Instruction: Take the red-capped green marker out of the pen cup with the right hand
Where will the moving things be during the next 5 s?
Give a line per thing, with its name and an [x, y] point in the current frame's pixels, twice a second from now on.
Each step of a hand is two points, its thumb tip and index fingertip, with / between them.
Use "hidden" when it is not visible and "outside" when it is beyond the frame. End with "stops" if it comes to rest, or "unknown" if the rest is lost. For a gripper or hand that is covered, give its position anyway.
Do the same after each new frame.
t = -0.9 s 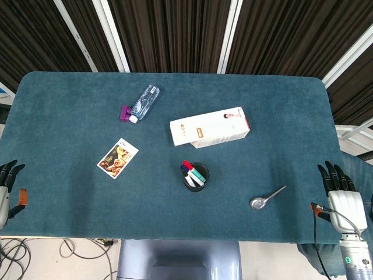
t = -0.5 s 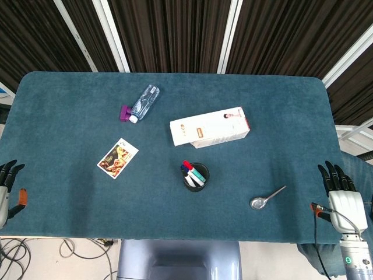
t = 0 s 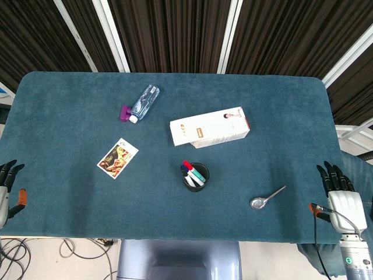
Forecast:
right robot hand: [309, 205]/[317, 166] [305, 200]/[313, 159] [274, 190]/[276, 149] [236, 182]/[232, 153] [207, 177]/[200, 158] [194, 172]/[189, 158] [191, 170]/[187, 160] [190, 168]/[188, 160] stops

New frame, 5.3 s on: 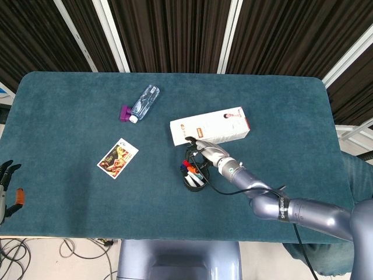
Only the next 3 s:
red-capped green marker: [194, 170] [200, 161] [231, 150] [242, 163] [235, 173] [224, 167] [224, 167]
right robot hand: [188, 167]/[186, 160] [200, 157]/[201, 148] [233, 146]/[235, 136] [244, 159]/[245, 150] [236, 168]/[237, 154] [244, 164]/[245, 125] [271, 156]/[277, 111]

